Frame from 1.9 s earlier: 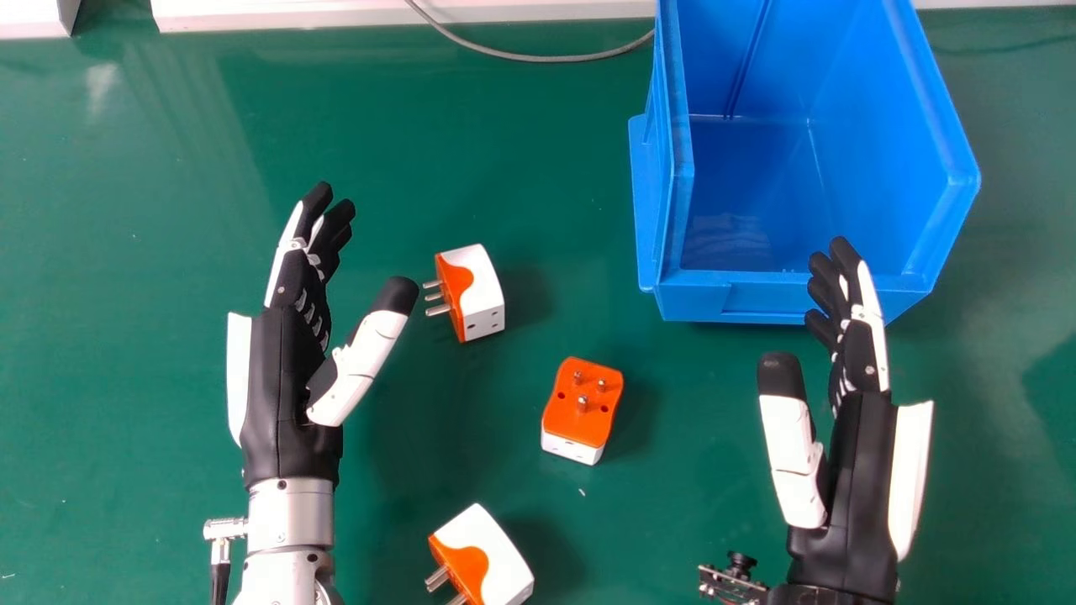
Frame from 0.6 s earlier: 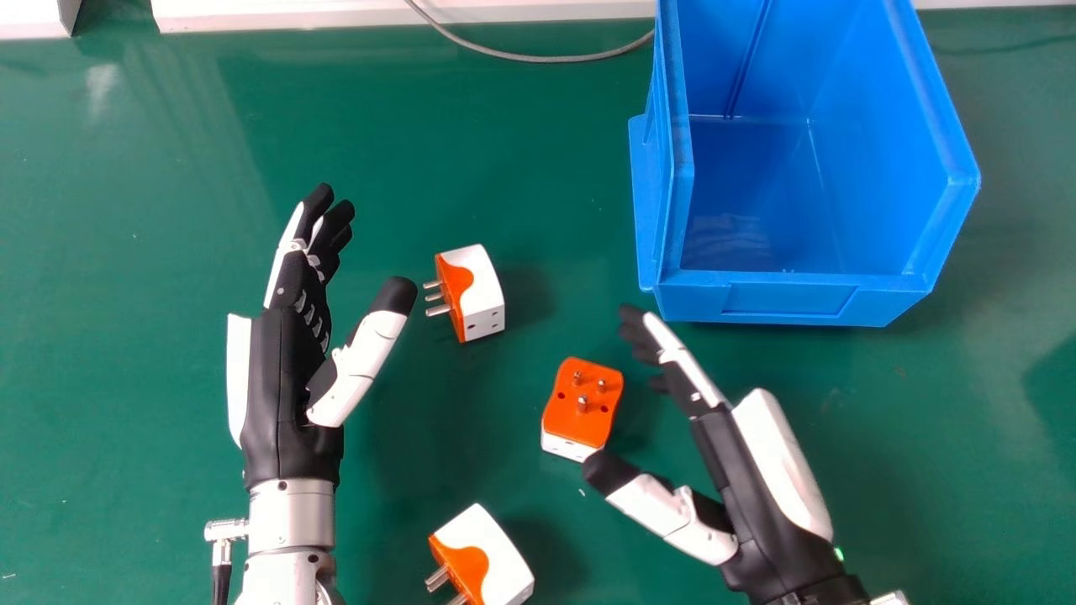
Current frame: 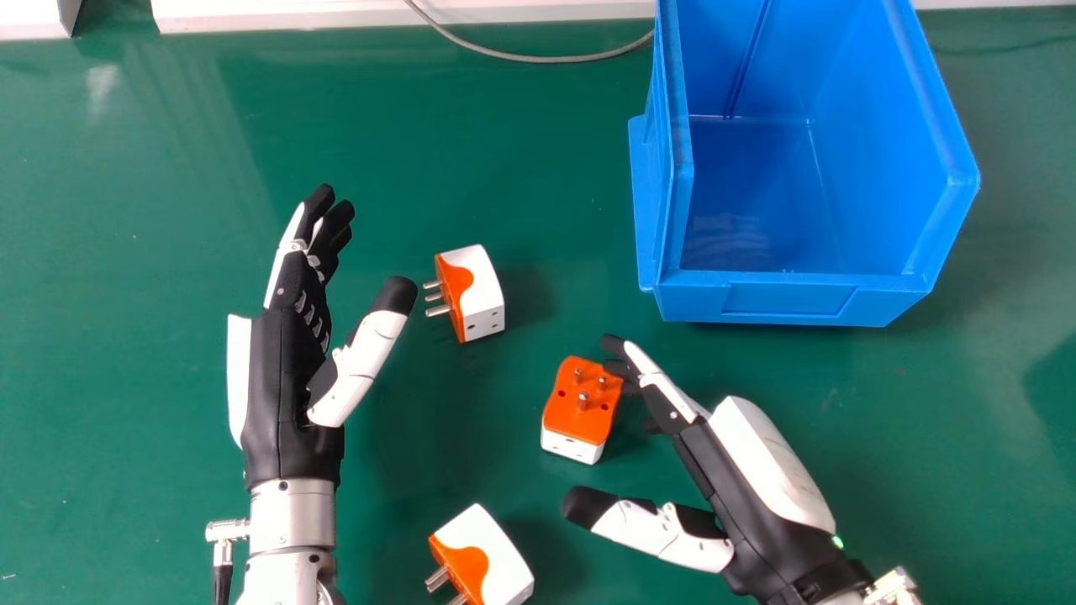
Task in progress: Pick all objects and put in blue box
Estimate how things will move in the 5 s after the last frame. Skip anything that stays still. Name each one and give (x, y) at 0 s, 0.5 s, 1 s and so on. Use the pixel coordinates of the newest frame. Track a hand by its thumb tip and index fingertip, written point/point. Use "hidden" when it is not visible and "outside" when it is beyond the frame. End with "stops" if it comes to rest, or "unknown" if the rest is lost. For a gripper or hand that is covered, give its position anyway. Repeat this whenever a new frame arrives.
right robot hand: (572, 503)/(609, 341) (559, 505)/(609, 315) (548, 511)/(606, 298) (546, 529)/(594, 317) (558, 538)/(591, 330) (557, 531)/(568, 318) (558, 527)/(549, 320) (559, 523)/(535, 325) (557, 515)/(526, 331) (555, 507)/(518, 337) (545, 482)/(520, 338)

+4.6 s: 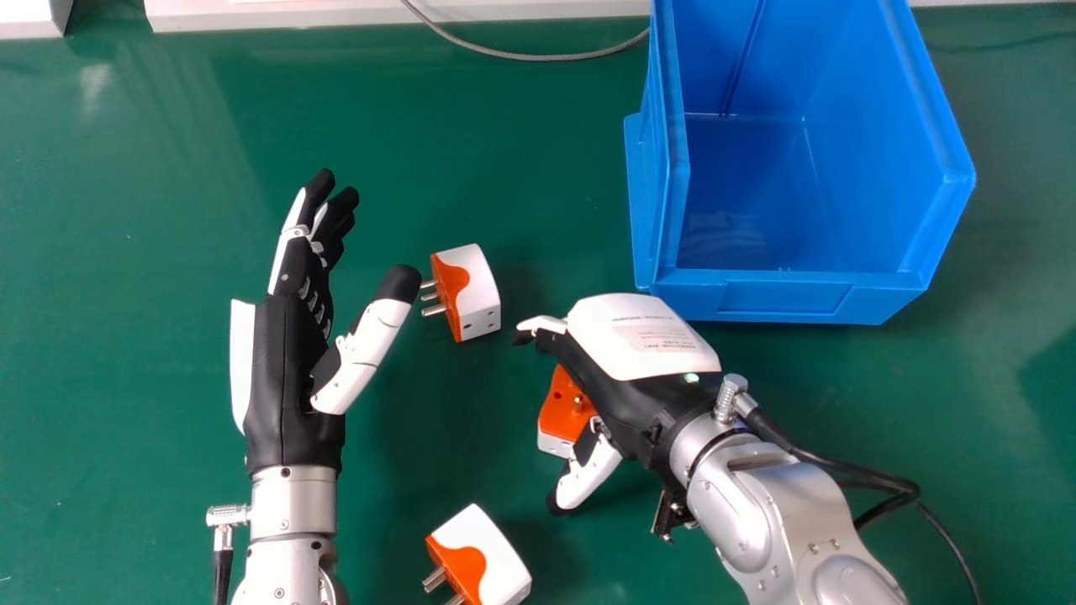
orange and white plug adapter: (582, 410) (578, 412) (575, 413) (573, 417) (566, 407) (572, 352) (625, 281) (718, 230) (797, 213) (801, 167) (805, 121)
right robot hand: (555, 506)/(516, 338) (543, 476)/(521, 338) (540, 481)/(523, 355) (535, 484)/(524, 373) (524, 473)/(521, 366) (521, 410)/(534, 305) (560, 326)/(600, 225) (632, 261)/(711, 166) (706, 230)/(802, 148) (717, 187)/(802, 99) (727, 143)/(802, 50)

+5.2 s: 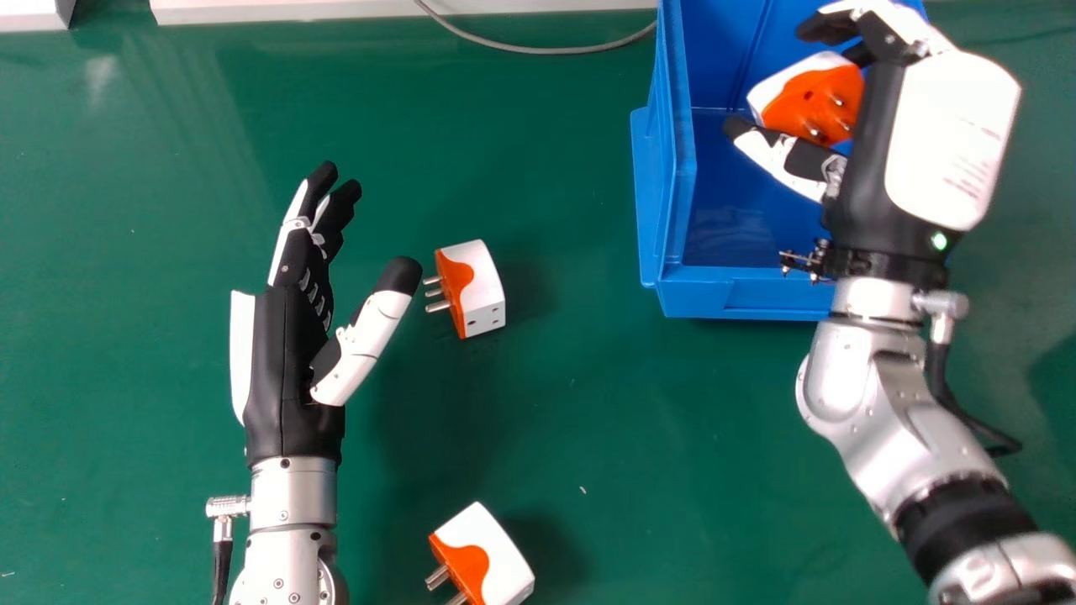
orange and white plug adapter: (807, 102) (790, 163) (783, 202) (776, 202) (756, 206) (748, 208) (748, 208) (748, 208) hidden hidden hidden
right robot hand: (731, 126)/(802, 30) (725, 192)/(772, 104) (733, 223)/(765, 138) (723, 225)/(758, 128) (721, 224)/(761, 95) (713, 213)/(758, 67) (704, 178)/(787, 2) (699, 150)/(854, 0) (630, 195)/(748, 1) (560, 240)/(642, 3) (515, 289)/(554, 38)

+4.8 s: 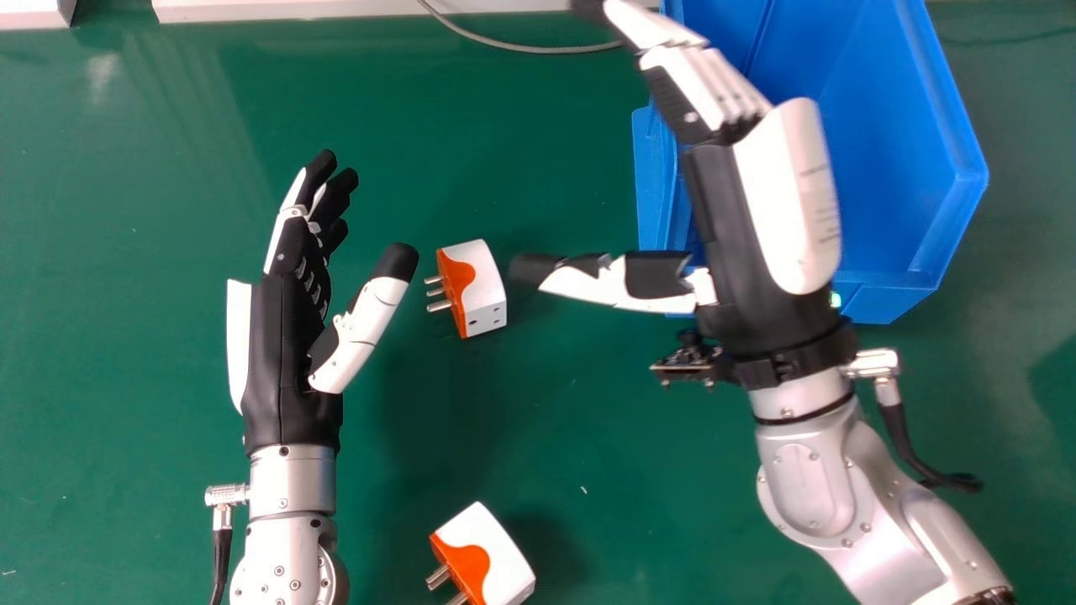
right robot hand: (518, 267)/(578, 3) (510, 322)/(517, 90) (512, 362)/(470, 156) (519, 338)/(453, 140) (514, 340)/(433, 157) (515, 355)/(428, 184) (515, 366)/(425, 206) (516, 378)/(422, 227) (515, 375)/(420, 235) (507, 361)/(416, 232) (484, 333)/(416, 227)

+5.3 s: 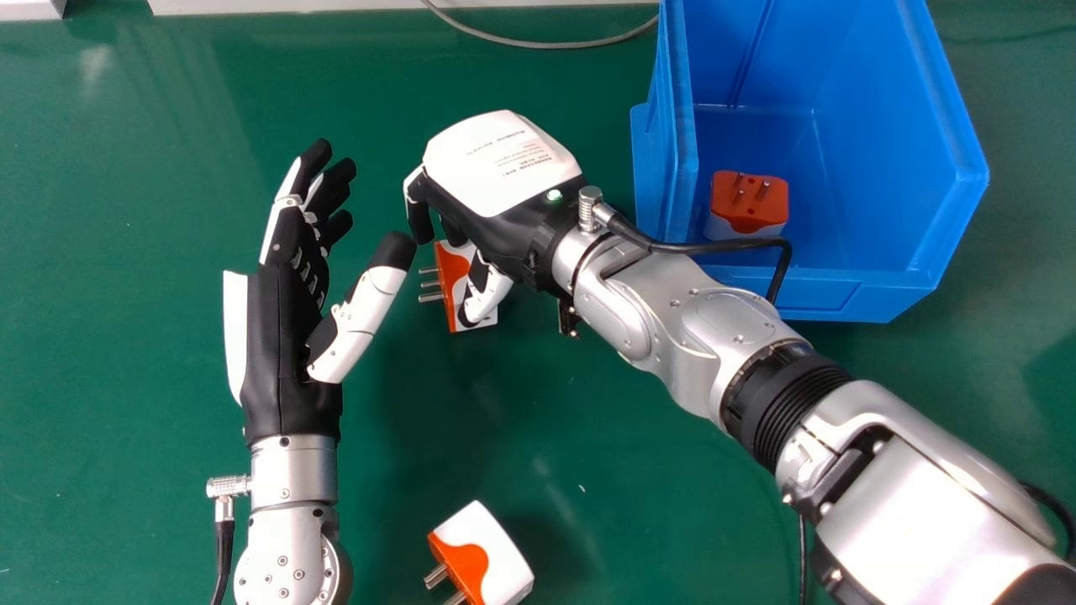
right robot hand: (466, 319)/(422, 237) (462, 318)/(422, 239) (470, 314)/(427, 233) (479, 315)/(427, 217) (489, 320)/(425, 194) (499, 325)/(422, 171) (509, 348)/(426, 187) (520, 376)/(432, 213) (523, 391)/(430, 232) (516, 386)/(418, 239) (509, 380)/(416, 250)

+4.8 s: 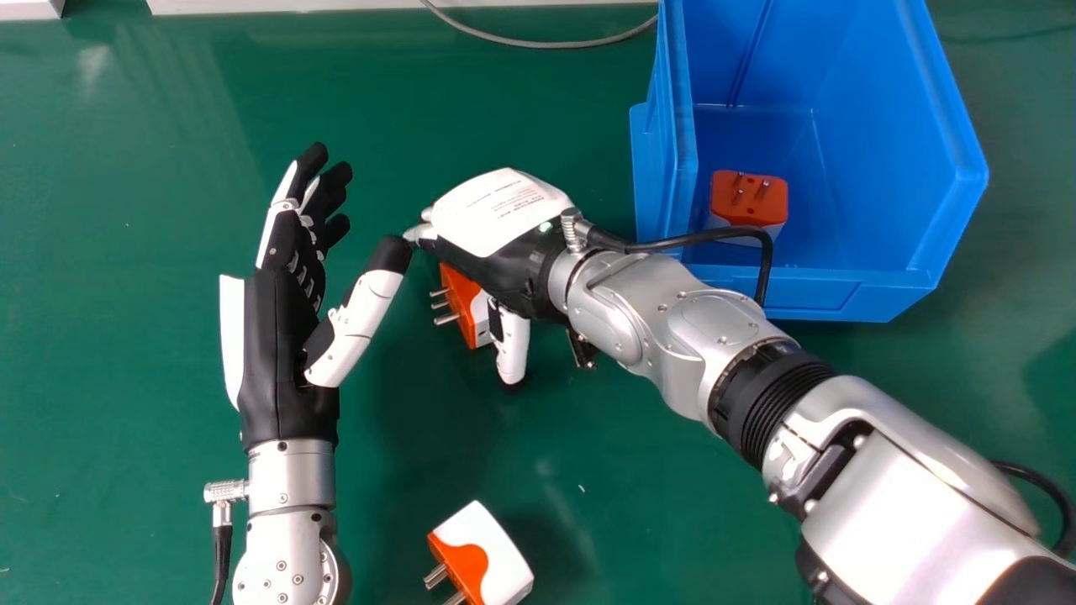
orange and white plug adapter: (476, 301) (477, 305) (479, 309) (476, 308) (474, 287) (498, 218) (540, 182) (627, 121) (731, 77) (831, 70) (870, 53)
right robot hand: (511, 383)/(410, 244) (505, 375)/(424, 260) (499, 366)/(437, 277) (495, 364)/(437, 279) (490, 342)/(437, 257) (494, 278)/(467, 180) (510, 249)/(515, 131) (577, 187)/(617, 54) (658, 133)/(733, 7) (752, 117)/(851, 3) (797, 109)/(894, 1)

